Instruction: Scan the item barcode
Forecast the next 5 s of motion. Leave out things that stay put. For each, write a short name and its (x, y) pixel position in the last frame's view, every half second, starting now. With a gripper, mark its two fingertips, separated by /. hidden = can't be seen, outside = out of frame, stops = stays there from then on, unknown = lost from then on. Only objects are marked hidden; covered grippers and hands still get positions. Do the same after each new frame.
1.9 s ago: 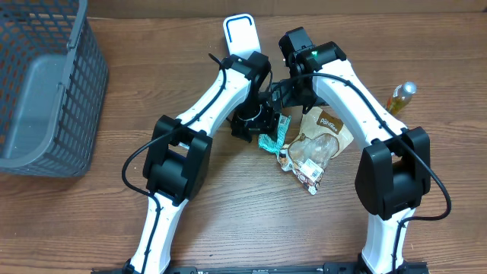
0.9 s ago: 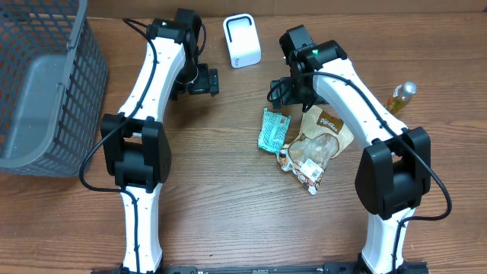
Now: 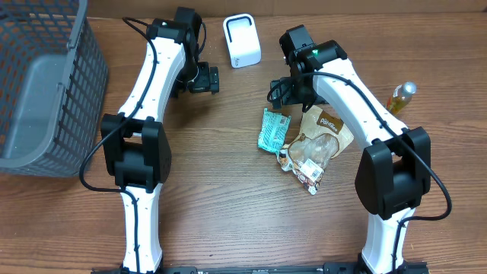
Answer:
robot's left gripper: (179, 97)/(213, 92) (179, 97)/(213, 92) (179, 97)/(213, 92) (179, 97)/(213, 92) (179, 97)/(213, 92) (179, 96)/(213, 92) (179, 96)/(213, 92) (179, 96)/(213, 92) (179, 96)/(213, 92) (162, 74)/(200, 67) (133, 64)/(178, 57)

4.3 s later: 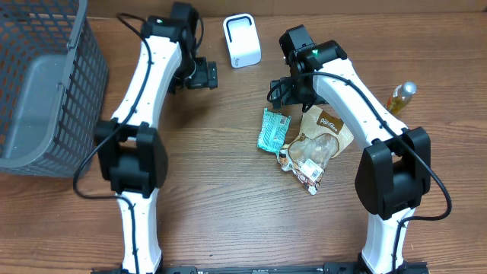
robot's left gripper: (175, 91)/(210, 86) (143, 65)/(186, 57) (131, 69)/(176, 61) (132, 75)/(176, 67) (142, 91)/(181, 85) (150, 136)/(186, 131) (149, 168)/(184, 163) (139, 182)/(172, 172) (131, 190)/(163, 177) (129, 200)/(163, 186) (124, 182)/(160, 173)

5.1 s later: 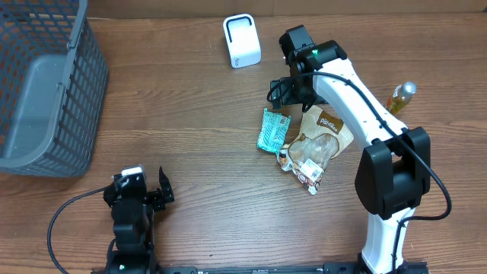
robot's left gripper: (122, 179)/(159, 170) (111, 166)/(153, 159) stops
robot's right gripper: (280, 104)/(315, 100) (280, 104)/(315, 100) (280, 104)/(315, 100) (280, 104)/(315, 100) (280, 104)/(315, 100) (280, 104)/(315, 100) (284, 80)/(321, 76) (303, 133)/(339, 127) (324, 155)/(360, 152) (334, 162)/(369, 161) (336, 164)/(371, 164)

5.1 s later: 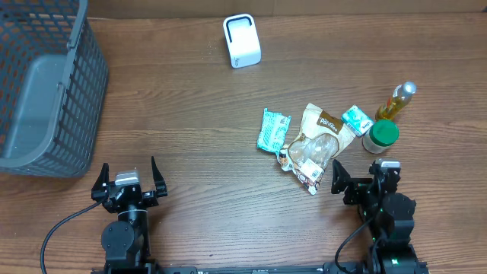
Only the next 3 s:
robot's right gripper: (337, 162)/(372, 162) (342, 155)/(380, 153) (347, 153)/(386, 151) (346, 154)/(386, 151) (356, 152)/(396, 152) (346, 154)/(385, 151) (346, 154)/(385, 150)

